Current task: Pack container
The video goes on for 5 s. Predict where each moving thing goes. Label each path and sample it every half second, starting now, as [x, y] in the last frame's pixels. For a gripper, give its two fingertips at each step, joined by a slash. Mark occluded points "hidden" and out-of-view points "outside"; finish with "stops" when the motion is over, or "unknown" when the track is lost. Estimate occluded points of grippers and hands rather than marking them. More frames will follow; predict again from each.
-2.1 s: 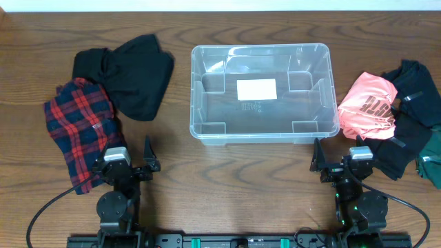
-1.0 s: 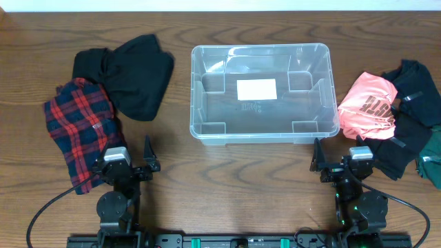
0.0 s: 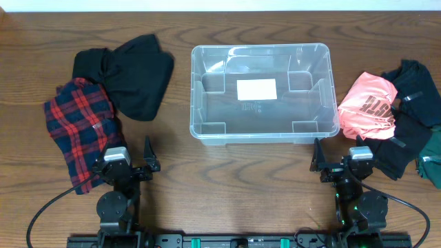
pink printed shirt: [367, 106] [367, 106] [367, 106] [367, 106] [367, 106] [367, 106] [367, 106] [345, 90] [312, 67] [241, 92] [230, 99]
small black folded garment: [396, 144] [396, 144] [396, 144] [396, 144] [396, 144] [394, 143] [390, 141] [388, 139] stops
left gripper: [107, 140]/[147, 136] [107, 140]/[147, 136] [108, 139]/[148, 137] [122, 131]/[149, 139] [135, 122]/[150, 142] [142, 117]/[151, 143] stops
right gripper: [317, 138]/[359, 136] [317, 138]/[359, 136] [318, 137]/[359, 136] [337, 118]/[359, 128] [356, 99]/[360, 120] [368, 91]/[362, 116] [372, 97]/[366, 117] [349, 90]/[345, 105] [313, 76]/[312, 86] [243, 91]/[243, 100] [275, 79]/[274, 98]

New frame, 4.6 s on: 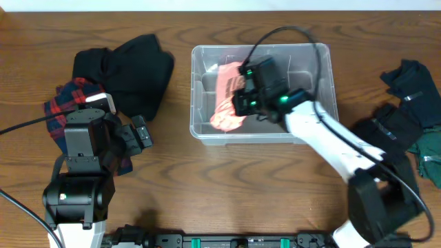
small black folded garment: [386, 137] [386, 137] [386, 137] [385, 137] [370, 112] [347, 71] [290, 92] [268, 101] stops
right gripper: [233, 93]/[233, 103] [281, 77]/[280, 98] [349, 91]/[342, 112] [383, 121]/[375, 137] [367, 115]/[364, 128] [344, 92]/[342, 103] [292, 97]/[291, 115] [308, 86]/[304, 110] [367, 82]/[358, 107] [407, 134]/[399, 149] [409, 135]/[402, 149]

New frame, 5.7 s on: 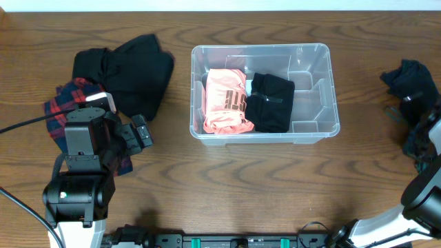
green folded garment: [426, 147] [376, 47] [306, 61] [282, 80] [266, 86] stops
navy folded garment: [413, 92] hidden [400, 70] [400, 70] [400, 70] [400, 70] [400, 70] [400, 70] [400, 70] [391, 58] [349, 66]
right gripper: [411, 136]/[407, 149] [378, 66]/[376, 77] [307, 75]/[303, 85] [279, 86]/[275, 95] [273, 80]/[269, 101] [324, 78]/[318, 99] [389, 77]/[379, 95] [413, 77]/[404, 92] [410, 77]/[404, 91] [401, 68]/[397, 79] [360, 73]/[359, 83]

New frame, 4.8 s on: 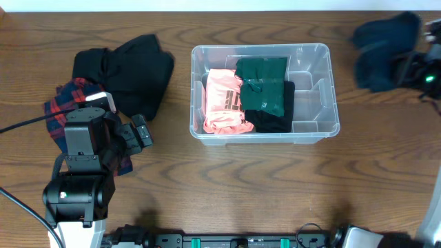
pink printed shirt: [227, 101] [227, 101] [227, 101] [227, 103] [229, 109] stops
small black folded garment: [269, 103] [269, 103] [269, 103] [270, 104] [271, 111] stops
green folded garment: [263, 86] [263, 86] [263, 86] [263, 87] [265, 93] stops
navy folded garment: [386, 52] [295, 87] [298, 109] [300, 110] [305, 116] [307, 118] [306, 114] stops
clear plastic bin: [264, 93] [264, 93] [264, 93] [264, 94] [267, 101] [267, 103] [268, 101] stops
left gripper: [142, 117]/[151, 143] [142, 117]/[151, 143] [142, 117]/[151, 143] [142, 117]/[151, 143] [142, 117]/[151, 143] [142, 117]/[151, 143] [142, 117]/[151, 143] [113, 110]/[127, 136] [73, 119]/[84, 139] [53, 128]/[61, 143] [66, 134]/[72, 144]
right gripper: [395, 62]/[393, 72] [309, 89]/[309, 99] [288, 91]/[287, 116] [283, 96]/[285, 120] [273, 99]/[278, 121] [277, 99]/[282, 121] [278, 114]/[283, 134] [285, 71]/[289, 99] [294, 65]/[296, 95] [299, 69]/[301, 99] [299, 69]/[301, 99]

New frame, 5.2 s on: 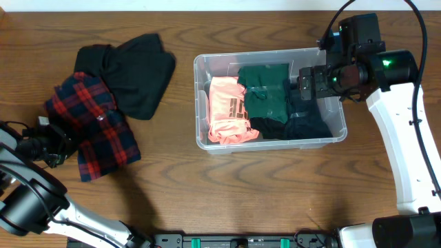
red and navy plaid shirt: [93, 127] [85, 101] [189, 84] [277, 94] [295, 98] [296, 103] [292, 109] [290, 106] [288, 100] [287, 94] [286, 96]
left gripper: [72, 136]/[76, 144] [69, 108]/[72, 116] [189, 92]/[188, 101] [280, 100]/[278, 107] [303, 102]/[300, 109] [296, 111]/[290, 127] [281, 122]/[272, 149] [275, 121]/[267, 145] [271, 115]/[265, 136] [267, 110]/[263, 127] [279, 93]/[271, 114]
right gripper: [299, 69]/[301, 99] [316, 65]/[318, 95] [358, 67]/[352, 101] [362, 70]/[356, 103] [361, 70]/[354, 103] stops

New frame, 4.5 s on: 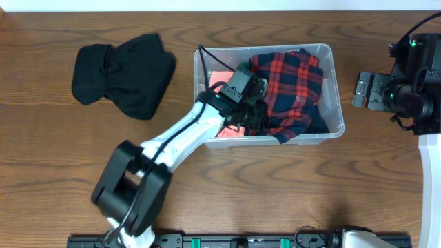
large black garment: [127, 74] [127, 74] [127, 74] [127, 74] [128, 74] [132, 70] [135, 68] [136, 67] [142, 63] [169, 55] [206, 77]
left gripper: [267, 110]/[263, 127] [279, 93]/[271, 114] [289, 117]/[281, 136] [232, 82]/[228, 105] [115, 59]/[126, 82] [118, 60]/[128, 74] [120, 61]/[130, 69] [122, 65]/[130, 72] [127, 67]/[131, 75] [153, 59]/[157, 72] [189, 81]/[190, 90]

